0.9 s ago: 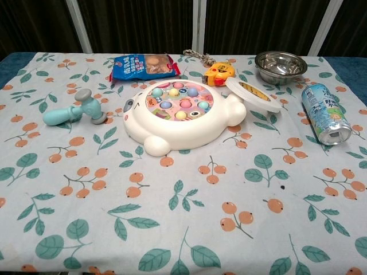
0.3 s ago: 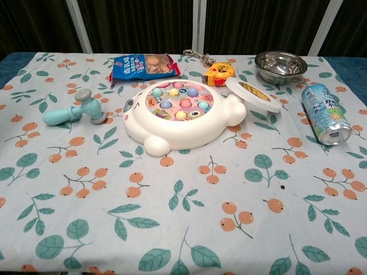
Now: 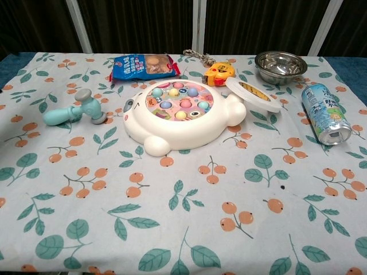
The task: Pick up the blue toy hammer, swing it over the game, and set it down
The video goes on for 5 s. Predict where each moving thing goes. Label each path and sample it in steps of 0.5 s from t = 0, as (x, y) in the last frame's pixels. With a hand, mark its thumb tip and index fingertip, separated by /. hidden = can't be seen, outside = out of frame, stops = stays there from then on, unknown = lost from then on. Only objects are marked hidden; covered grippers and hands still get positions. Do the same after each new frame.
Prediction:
blue toy hammer: (77, 109) (77, 109) (77, 109) (77, 109) (77, 109) (77, 109) (76, 104) (84, 78) (127, 75) (144, 80) (144, 78)
black and silver robot hand: outside (56, 113)/(69, 87) (71, 121)/(80, 95) (75, 120)/(81, 98) (79, 119)/(82, 101) (81, 116)/(81, 101) (81, 109)/(83, 94) (88, 84)/(91, 66) (130, 82)/(138, 64) (147, 86)/(159, 68) (147, 84)/(159, 66)

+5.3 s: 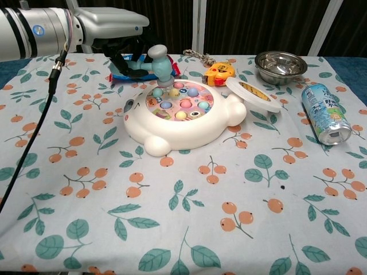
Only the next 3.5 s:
blue toy hammer: (144, 66) (139, 73) (138, 66) (104, 79) (93, 93) (89, 103) stops
black and silver robot hand: (147, 73)/(157, 54) (143, 79)/(153, 62) (142, 73)/(150, 55) (108, 86)/(116, 67) (97, 99)/(107, 82) (93, 109)/(107, 93) (83, 105)/(98, 79) (39, 67)/(47, 27)

